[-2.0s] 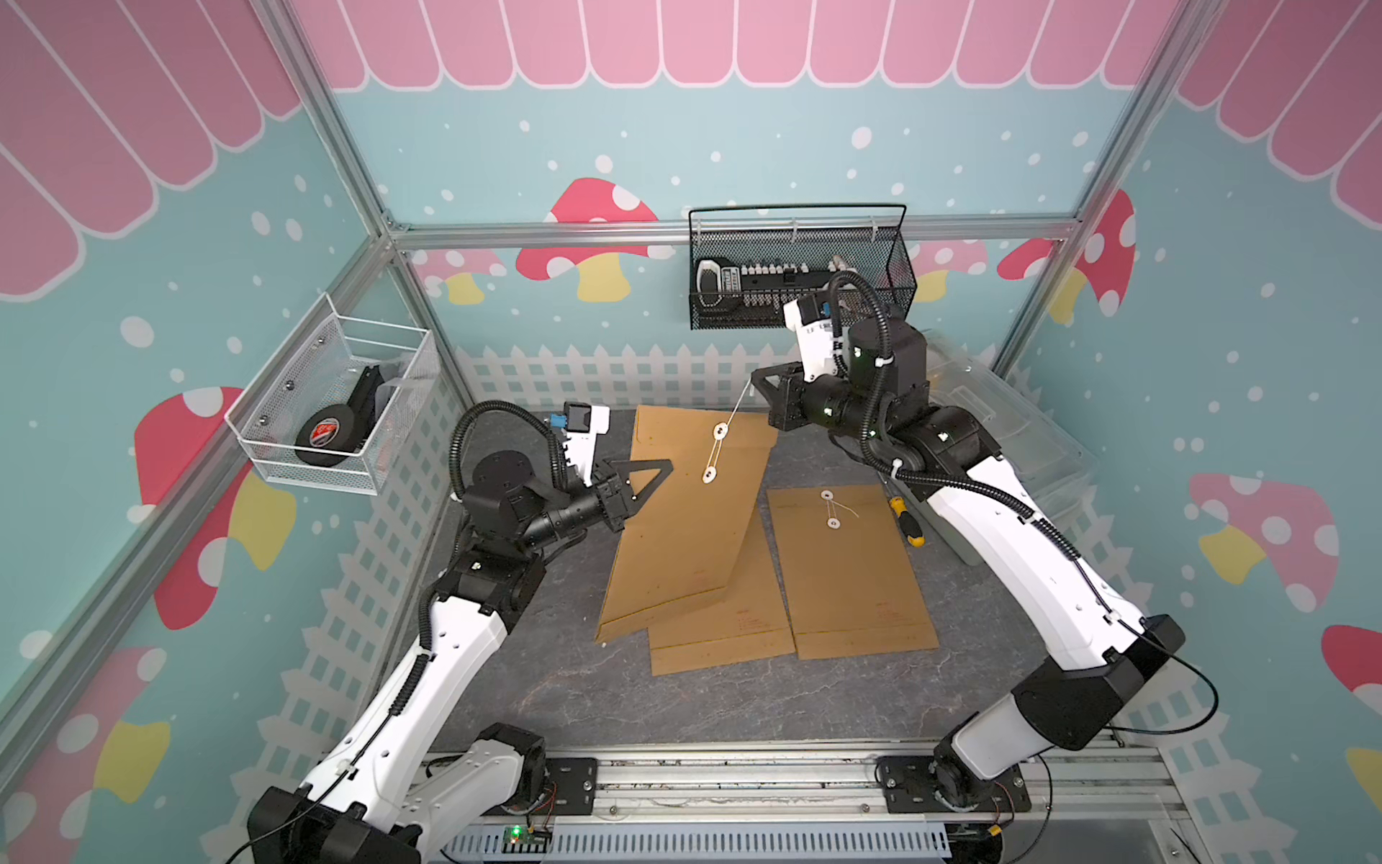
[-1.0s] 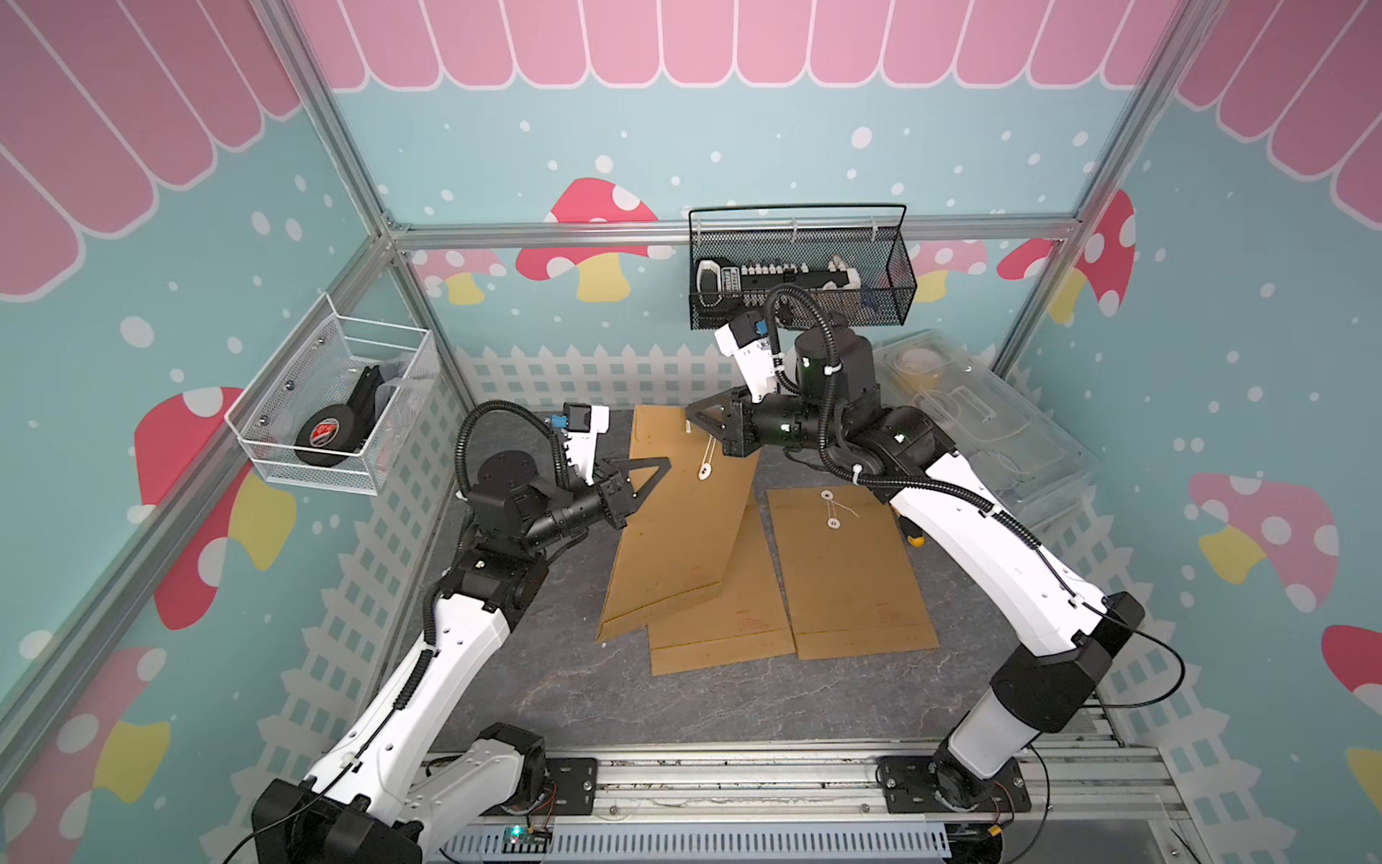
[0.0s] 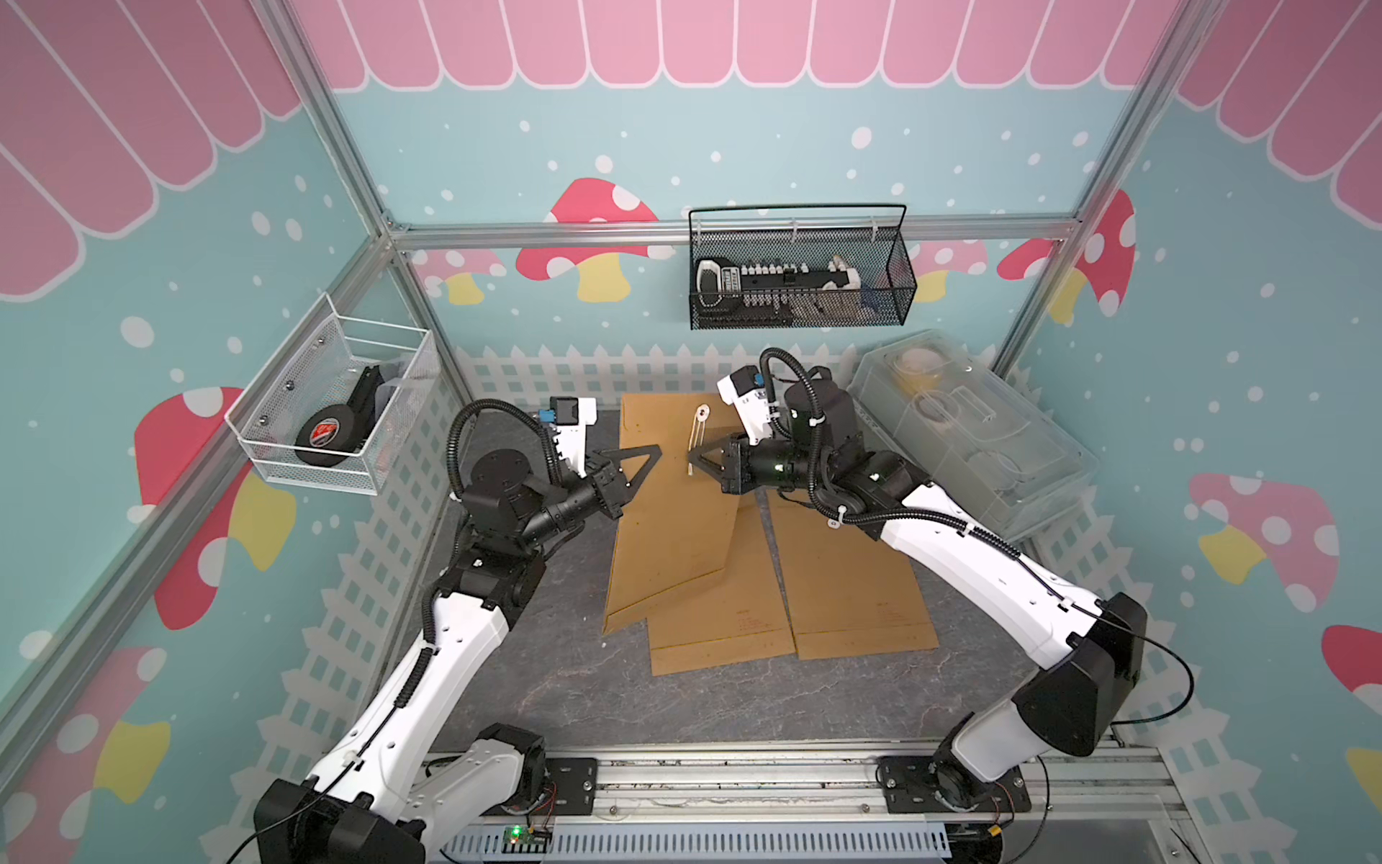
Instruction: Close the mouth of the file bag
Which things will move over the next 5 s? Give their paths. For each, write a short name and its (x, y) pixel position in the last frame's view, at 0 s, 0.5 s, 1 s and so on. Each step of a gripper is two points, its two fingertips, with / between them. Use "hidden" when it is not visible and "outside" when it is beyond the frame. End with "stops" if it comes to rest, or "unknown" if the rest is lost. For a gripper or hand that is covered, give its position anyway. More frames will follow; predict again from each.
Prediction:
robot's right gripper: (690, 456)/(690, 456) (707, 449)/(708, 449) (735, 425)/(735, 425) (725, 406)/(725, 406) (702, 416)/(702, 416) (692, 462)/(693, 462) (701, 461)/(706, 462) (698, 423)/(706, 425) (685, 419)/(690, 421) (684, 428)/(684, 428) (684, 443)/(685, 444)

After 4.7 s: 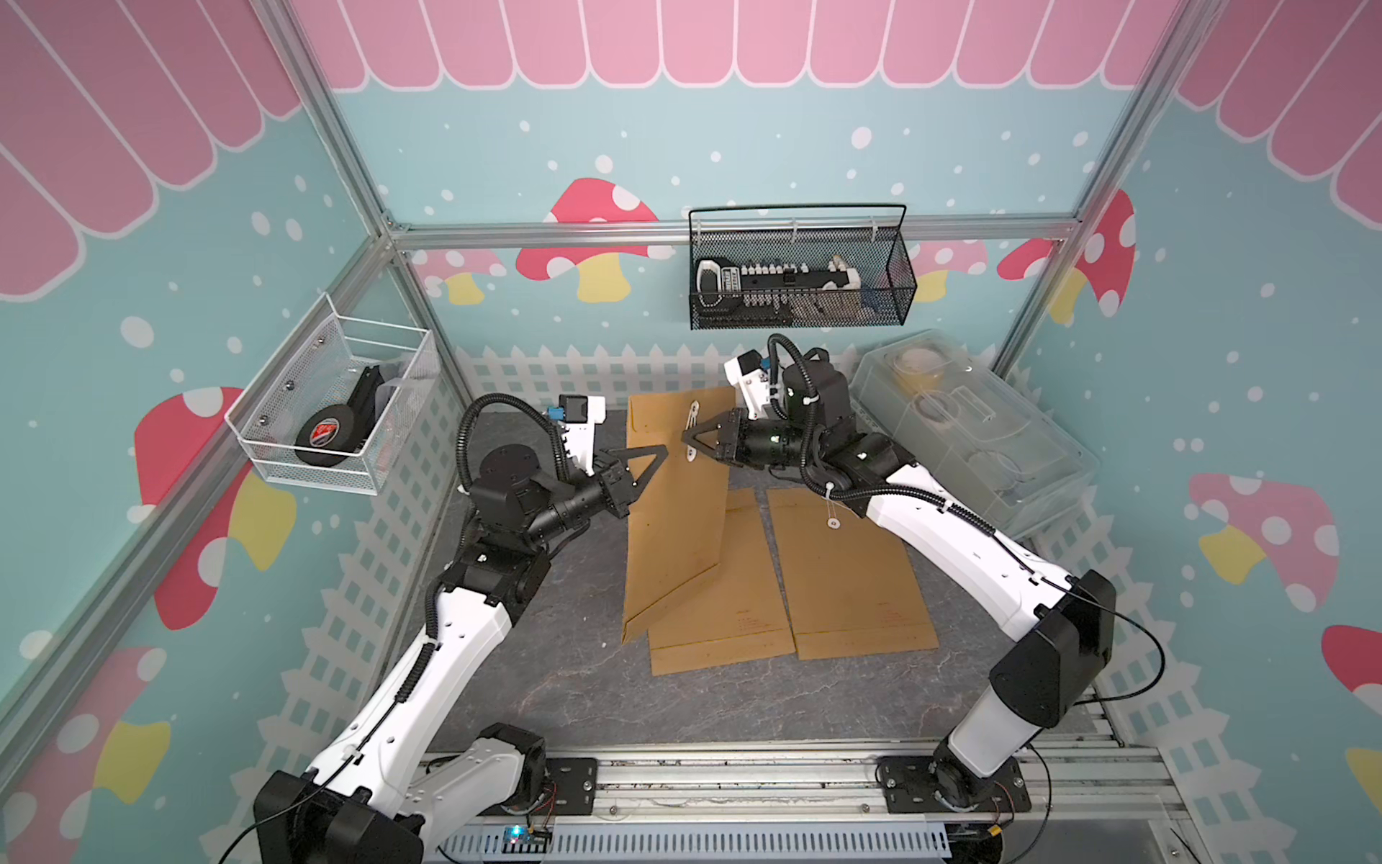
brown paper file bag: (678, 505) (647, 532) (617, 559) (581, 571) (579, 578) (578, 585) stops
robot's left gripper: (664, 450)/(665, 450) (653, 438)/(653, 438) (665, 421)/(665, 421) (664, 414)/(664, 414) (591, 439)/(601, 435) (547, 476)/(562, 469) (561, 477)/(580, 470) (560, 488)/(584, 480) (560, 512)/(600, 507) (513, 534)/(551, 522) (530, 523)/(580, 516)
robot's right gripper: (684, 436)/(684, 436) (688, 470)/(698, 471) (737, 498)/(767, 478) (746, 481)/(753, 469) (741, 497)/(742, 497) (655, 548)/(655, 549) (623, 562)/(626, 562) (646, 567)/(675, 566) (826, 507)/(881, 501) (901, 506)/(957, 509) (907, 532)/(962, 538)

